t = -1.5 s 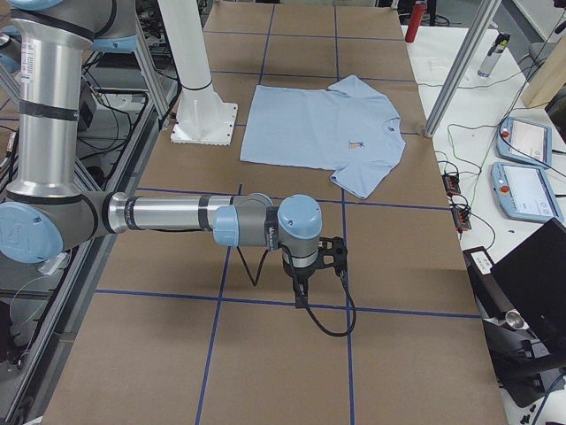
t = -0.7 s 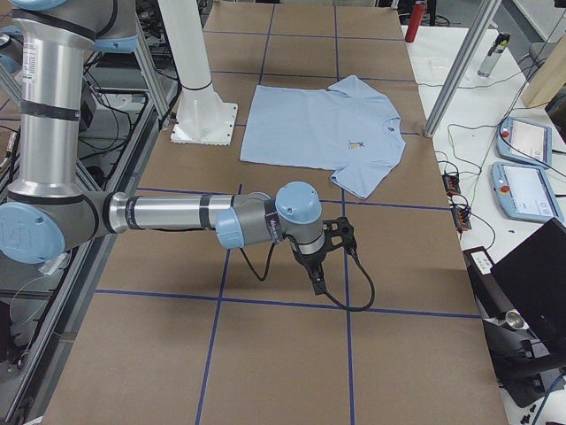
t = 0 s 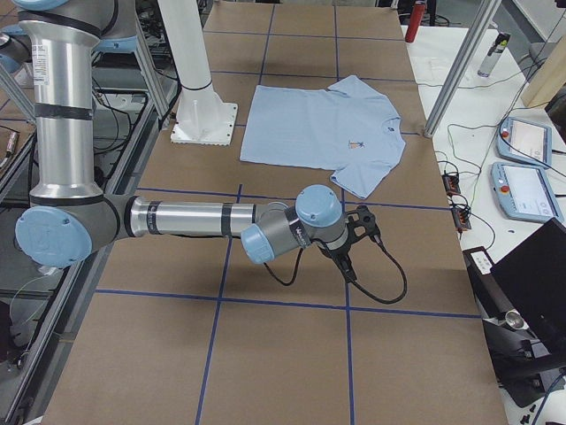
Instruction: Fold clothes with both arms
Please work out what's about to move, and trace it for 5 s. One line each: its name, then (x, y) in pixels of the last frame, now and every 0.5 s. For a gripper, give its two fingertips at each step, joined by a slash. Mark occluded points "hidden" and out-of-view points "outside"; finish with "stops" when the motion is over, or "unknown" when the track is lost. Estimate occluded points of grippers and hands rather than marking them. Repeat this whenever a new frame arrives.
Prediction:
robot's right gripper: (337, 246)/(349, 274) (363, 216)/(370, 244) (376, 182)/(378, 205) (375, 180)/(376, 196) (371, 189)/(372, 199) (367, 191)/(367, 200) (367, 192)/(367, 196) (373, 175)/(373, 176) (369, 146)/(369, 147) (370, 140)/(369, 140) (373, 131)/(371, 135)

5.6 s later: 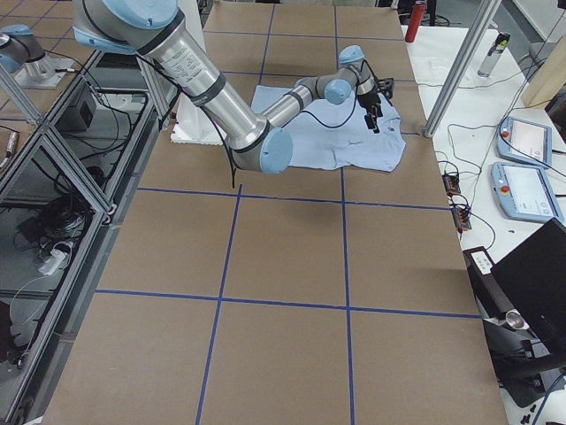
robot's left gripper: outside outside (353, 13)/(352, 17) (354, 42)/(355, 47) (351, 60)/(353, 65) (352, 71)/(354, 74) (353, 76)/(355, 79) (353, 77)/(355, 79) (354, 78)/(354, 79) (353, 85)/(353, 85) (350, 98)/(350, 98)
robot's right gripper: (380, 118)/(378, 133) (389, 135)/(394, 153) (393, 166)/(403, 190) (378, 199)/(387, 227) (374, 206)/(381, 235) stops

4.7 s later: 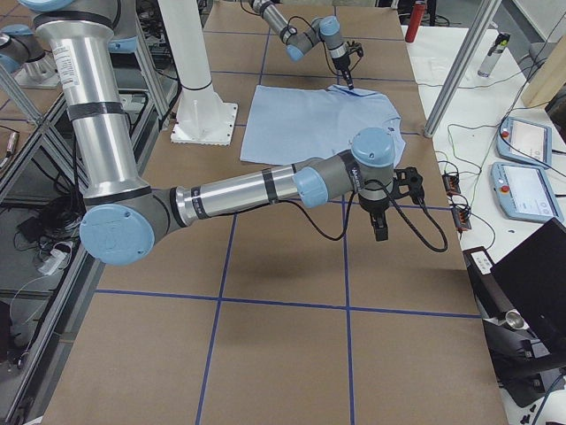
robot's left gripper: (351, 90)/(351, 90) (351, 101)/(351, 101) (355, 106)/(355, 106) (349, 99)/(350, 105) (334, 77)/(333, 84) (322, 63)/(321, 69) (306, 58)/(306, 64) (283, 72)/(285, 75) (264, 80)/(265, 85) (259, 84)/(260, 89) (259, 87)/(260, 91)
robot's right gripper: (373, 208)/(379, 237) (371, 209)/(378, 238) (371, 209)/(378, 238) (367, 209)/(375, 237) (356, 186)/(359, 212) (321, 156)/(317, 178) (287, 139)/(279, 158) (266, 127)/(256, 145) (256, 122)/(247, 141) stops

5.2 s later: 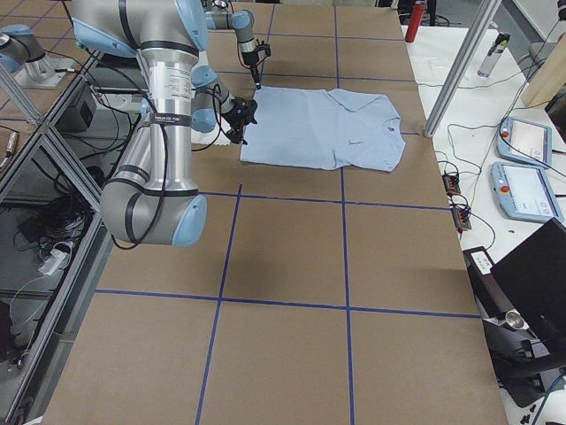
robot's right gripper: (255, 125)/(246, 144) (256, 127)/(248, 146) (256, 128)/(247, 146) (255, 127)/(246, 145) (255, 133)/(246, 148) (253, 146)/(246, 158) (248, 150)/(242, 161) (245, 154)/(240, 161) (242, 156)/(238, 162) stops

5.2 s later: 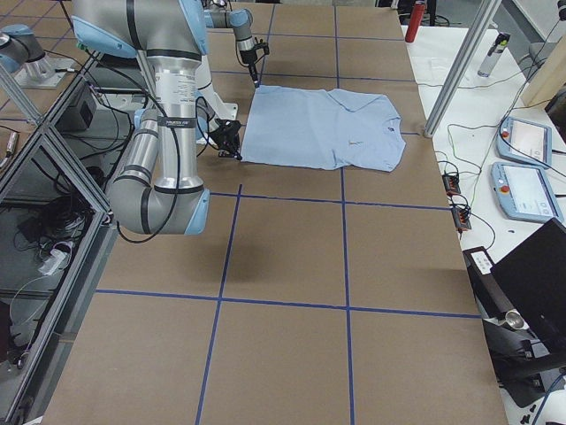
light blue t-shirt: (322, 129) (314, 125) (306, 120) (308, 120) (314, 121) (322, 123) (326, 125) (329, 126) (332, 126) stops
robot's left gripper: (258, 89)/(258, 89) (256, 83)/(256, 83) (244, 50)/(244, 50) (256, 36)/(256, 36) (293, 47)/(293, 47) (326, 59)/(326, 60) (346, 81)/(346, 81) (352, 90)/(352, 90) (354, 87)/(354, 87) (358, 83)/(358, 83) (357, 77)/(357, 84)
robot's right gripper: (241, 160)/(241, 160) (246, 149)/(246, 149) (238, 119)/(238, 119) (251, 104)/(251, 104) (289, 107)/(289, 107) (326, 126)/(326, 126) (348, 142)/(348, 142) (358, 153)/(358, 153) (361, 156)/(361, 156) (360, 160)/(360, 160) (361, 153)/(359, 160)

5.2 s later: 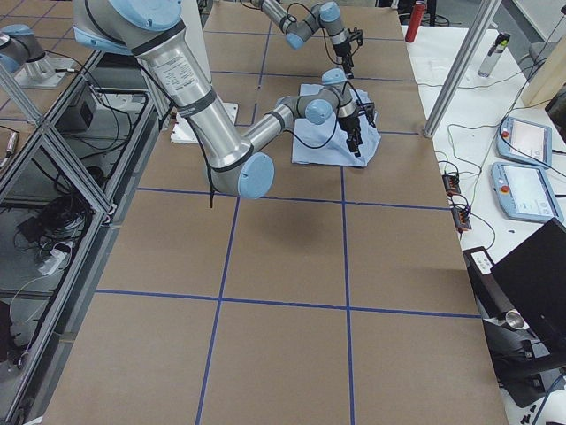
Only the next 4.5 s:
light blue t-shirt: (335, 127) (335, 127) (335, 127) (335, 127) (335, 127) (335, 127) (335, 125) (339, 118) (346, 110) (353, 101)
robot's left gripper: (352, 70)/(352, 80) (324, 66)/(322, 74) (308, 76)/(307, 82) (306, 81)/(305, 86) (303, 85)/(302, 89) (301, 87)/(301, 89) (304, 86)/(304, 86) (327, 71)/(327, 71) (360, 66)/(360, 66) (374, 61)/(374, 62)
robot's right gripper: (360, 146)/(358, 157) (352, 137)/(352, 153) (350, 137)/(351, 153) (350, 138)/(350, 154) stops

